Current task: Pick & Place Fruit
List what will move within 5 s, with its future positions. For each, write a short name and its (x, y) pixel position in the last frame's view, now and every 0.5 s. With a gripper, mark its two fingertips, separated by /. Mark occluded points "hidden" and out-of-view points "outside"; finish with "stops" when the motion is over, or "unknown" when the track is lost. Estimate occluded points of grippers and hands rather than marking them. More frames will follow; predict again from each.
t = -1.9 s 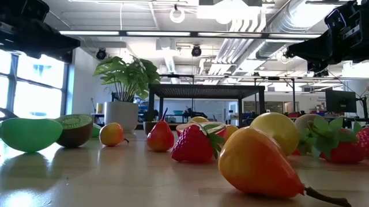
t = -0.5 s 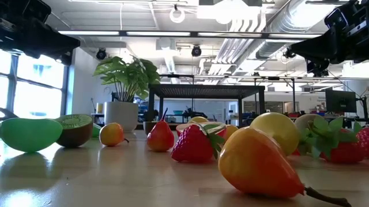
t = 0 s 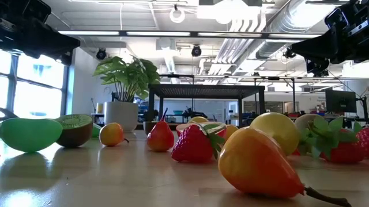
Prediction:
robot's left gripper: (77, 44)/(77, 44) (77, 43)/(77, 43) (78, 24)/(78, 23) (86, 25)/(86, 25) (90, 1)/(90, 1) outside outside stops
robot's right gripper: (292, 48)/(291, 48) (291, 48)/(291, 48) (292, 31)/(292, 31) (289, 20)/(289, 20) (270, 2)/(270, 2) outside outside outside (249, 5)/(247, 14) outside/(243, 15) outside/(246, 14)

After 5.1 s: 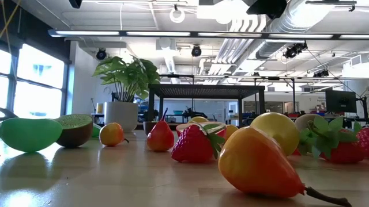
robot's left gripper: outside outside outside outside (75, 14)/outside (72, 15)/outside (33, 29)/outside outside outside (29, 17)/(14, 6) (33, 31)/(18, 22)
robot's right gripper: outside/(247, 14) outside/(241, 4) outside outside outside outside outside outside outside outside outside

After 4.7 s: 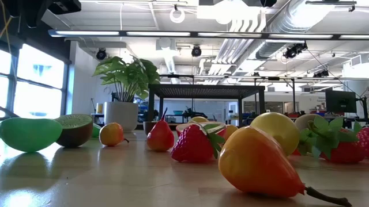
robot's left gripper: (31, 26)/(15, 16) (37, 29)/(22, 20) (35, 29)/(18, 17) (54, 38)/(10, 16) (30, 65)/outside (13, 83)/outside (4, 94)/outside outside outside outside outside

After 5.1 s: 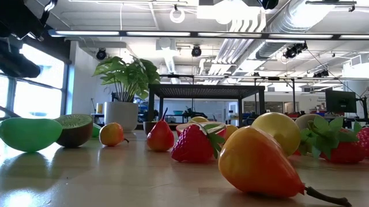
teal and black collapsible bowl: hidden hidden (112, 0) (121, 2) (130, 4) (137, 6) (139, 6) (140, 7) (142, 9) stops
robot's left gripper: outside (9, 30)/(9, 29) outside (112, 13)/(112, 13) (117, 21)/(117, 21) (117, 22)/(118, 22) (118, 23)/(118, 22) (118, 23)/(118, 23) stops

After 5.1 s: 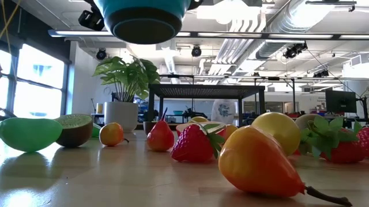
teal and black collapsible bowl: (144, 11) (145, 11) (147, 11) (150, 11) (154, 11) (161, 9) (170, 7) (180, 10) (201, 10) (211, 27) (216, 42)
robot's left gripper: (119, 26)/(119, 26) (119, 26)/(119, 26) (120, 24)/(120, 24) (126, 24)/(129, 19) (123, 26)/(131, 11) (131, 22)/(137, 6) (140, 11)/outside (135, 10)/outside (129, 4)/outside outside outside
robot's right gripper: outside outside outside outside outside outside outside outside outside (217, 13)/(217, 13) (222, 32)/(222, 32)

